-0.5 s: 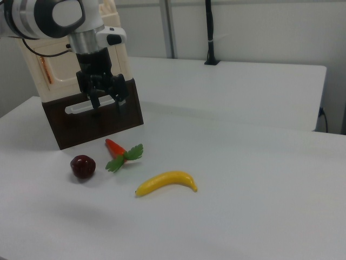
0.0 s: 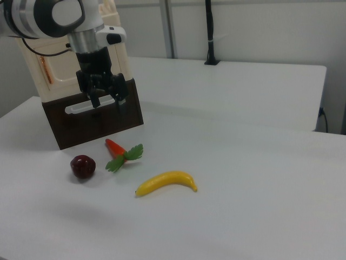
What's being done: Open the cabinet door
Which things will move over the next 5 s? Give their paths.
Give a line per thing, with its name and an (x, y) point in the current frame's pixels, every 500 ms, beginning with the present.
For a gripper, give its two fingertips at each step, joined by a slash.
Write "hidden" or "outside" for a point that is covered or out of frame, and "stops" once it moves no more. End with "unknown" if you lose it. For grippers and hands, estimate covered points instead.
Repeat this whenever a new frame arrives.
gripper: (122, 112)/(100, 107) (122, 109)/(100, 104) (120, 107)/(98, 103) (110, 97)/(87, 94) (100, 88)/(76, 87) (94, 80)/(69, 80) (95, 71)/(69, 75) (92, 71)/(66, 76) (68, 68)/(41, 74) (62, 64)/(37, 71) (60, 64)/(41, 70)

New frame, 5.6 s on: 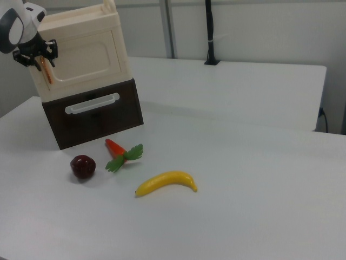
cream cabinet door with orange handle: (79, 61) (79, 61) (79, 61) (80, 61) (81, 62) (81, 63) (84, 64) (92, 65) (100, 67) (115, 64) (133, 61)
gripper: (58, 65)/(44, 69) (55, 67)/(48, 69) (52, 67)/(48, 68) (52, 70)/(49, 71) (58, 75)/(46, 77) (70, 61)/(42, 65) (55, 44)/(26, 50) (44, 52)/(16, 58) (70, 58)/(43, 62) (87, 69)/(60, 70) (102, 93)/(77, 92)

